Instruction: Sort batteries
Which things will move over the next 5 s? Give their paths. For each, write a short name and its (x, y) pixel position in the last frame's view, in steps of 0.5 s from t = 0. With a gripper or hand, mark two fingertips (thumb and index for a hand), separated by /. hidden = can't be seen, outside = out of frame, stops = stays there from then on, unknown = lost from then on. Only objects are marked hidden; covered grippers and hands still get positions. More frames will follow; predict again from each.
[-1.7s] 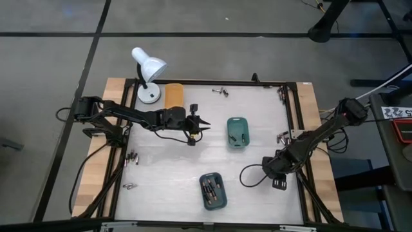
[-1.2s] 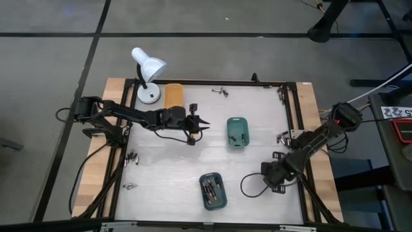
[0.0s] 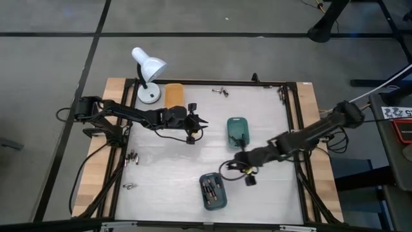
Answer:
dark blue tray: (213, 191) (213, 191) (213, 191) (213, 191) (213, 191) (214, 191) (214, 188) (213, 174) (213, 160) (213, 147) (213, 137)
robot's left gripper: (208, 123)/(208, 126) (207, 123)/(207, 125) (206, 123)/(206, 126) (208, 132)/(208, 135) (208, 158)/(207, 161) (212, 164)/(212, 167) (210, 165)/(210, 173) (210, 166)/(211, 173) (210, 157)/(210, 158) (211, 131)/(211, 131) (212, 122)/(212, 122)
robot's right gripper: (227, 169)/(227, 167) (214, 183)/(213, 180) (212, 184)/(209, 178) (217, 175)/(214, 169) (241, 124)/(244, 119) (252, 119)/(255, 115) (252, 120)/(255, 115) (252, 120)/(255, 115) (253, 119)/(256, 114) stops

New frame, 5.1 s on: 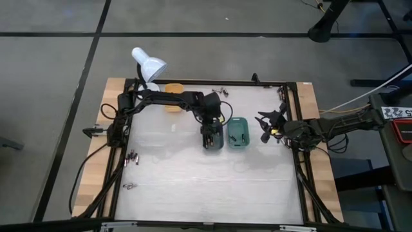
robot's left gripper: (213, 122)/(213, 123) (219, 117)/(218, 121) (204, 118)/(204, 122) (175, 120)/(177, 123) (176, 122)/(178, 125) (187, 98)/(188, 100) (195, 99)/(195, 103) (203, 101)/(203, 104) (209, 101)/(209, 105) (210, 115)/(210, 118) (212, 122)/(211, 125)
robot's right gripper: (255, 117)/(258, 113) (256, 117)/(259, 113) (254, 120)/(257, 115) (252, 123)/(254, 118) (247, 124)/(250, 119) (248, 120)/(250, 116) (247, 105)/(250, 101) (249, 93)/(252, 89) (247, 95)/(250, 91) (269, 117)/(272, 112) (278, 137)/(280, 127)

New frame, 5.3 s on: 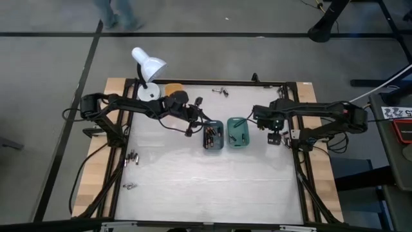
hand on the left: outside outside outside outside outside outside outside outside (139, 8)/(136, 11) (156, 34)/(153, 37) (186, 35)/(183, 38)
hand on the right: outside outside outside outside outside outside outside outside outside (203, 15)/(209, 20) (242, 17)/(244, 20)
robot's left gripper: (212, 121)/(211, 124) (211, 119)/(210, 122) (211, 119)/(210, 122) (211, 119)/(210, 122) (211, 119)/(210, 122) (211, 119)/(210, 122) (211, 119)/(210, 122) (210, 118)/(210, 121) (200, 109)/(200, 112) stops
robot's right gripper: (273, 138)/(275, 128) (273, 142)/(280, 136) (275, 145)/(280, 142) (270, 144)/(274, 140) (269, 152)/(271, 146) (271, 153)/(272, 150) (267, 147)/(268, 146) (241, 132)/(241, 131) (239, 132)/(240, 129) (249, 130)/(250, 125) (271, 132)/(276, 128)

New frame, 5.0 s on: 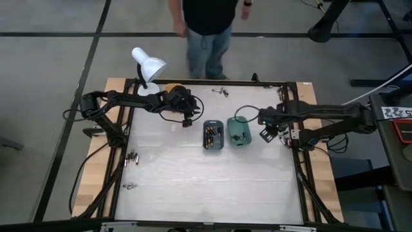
black battery: (283, 140) hidden hidden hidden hidden (285, 150) (283, 153) (281, 156) (277, 160) (274, 164) (270, 169)
hand on the left: (186, 35)/(183, 38) (209, 53)/(206, 55) (219, 35)/(216, 37) (238, 17)/(235, 20) (244, 17)/(242, 20) outside outside outside outside outside outside
hand on the right: (242, 17)/(244, 20) (257, 17)/(257, 21) (281, 19)/(280, 23) (281, 36)/(280, 40) (246, 31)/(248, 36) (219, 14)/(221, 18) outside outside outside outside outside
robot's right gripper: (271, 132)/(276, 128) (276, 141)/(282, 138) (276, 138)/(281, 136) (275, 140)/(281, 138) (276, 142)/(281, 140) (272, 136)/(277, 133) (273, 137)/(277, 132) (278, 136)/(278, 130) (283, 138)/(283, 132) (281, 137)/(281, 132) (280, 135)/(280, 133)

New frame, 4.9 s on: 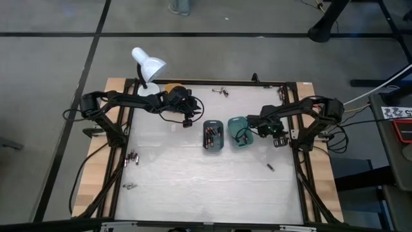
black battery: (271, 168) (266, 173) (260, 179) (254, 185) (248, 191) hidden hidden hidden hidden hidden hidden
robot's left gripper: (201, 109)/(201, 113) (201, 109)/(201, 113) (201, 110)/(201, 113) (201, 110)/(201, 113) (200, 109)/(200, 112) (199, 110)/(199, 113) (198, 115)/(198, 119) (201, 122)/(201, 126) (207, 131)/(206, 134) (211, 141)/(210, 144) (209, 144)/(208, 147)
robot's right gripper: (281, 135)/(281, 133) (273, 129)/(273, 128) (243, 118)/(243, 117) (214, 136)/(213, 132) (222, 151)/(222, 144) (225, 193)/(227, 186) (226, 206)/(230, 200) (229, 211)/(231, 207) (244, 181)/(244, 181) (246, 183)/(246, 183) (251, 177)/(251, 177)

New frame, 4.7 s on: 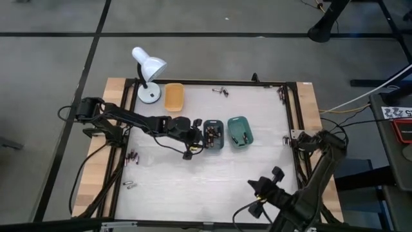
robot's left gripper: (210, 143)/(209, 147) (208, 145)/(208, 148) (206, 150)/(205, 154) (206, 142)/(205, 145) (190, 135)/(190, 138) (177, 137)/(177, 140) (171, 145)/(172, 148) (192, 134)/(192, 138) (205, 113)/(205, 117) (203, 112)/(203, 115) (201, 95)/(201, 98)
robot's right gripper: (250, 180)/(250, 180) (249, 172)/(249, 172) (260, 139)/(260, 139) (272, 134)/(272, 133) (255, 125)/(257, 120) (240, 119)/(242, 114) (240, 112)/(241, 108) (246, 102)/(248, 98) (248, 102)/(250, 99) (256, 102)/(259, 99) (270, 84)/(274, 83)

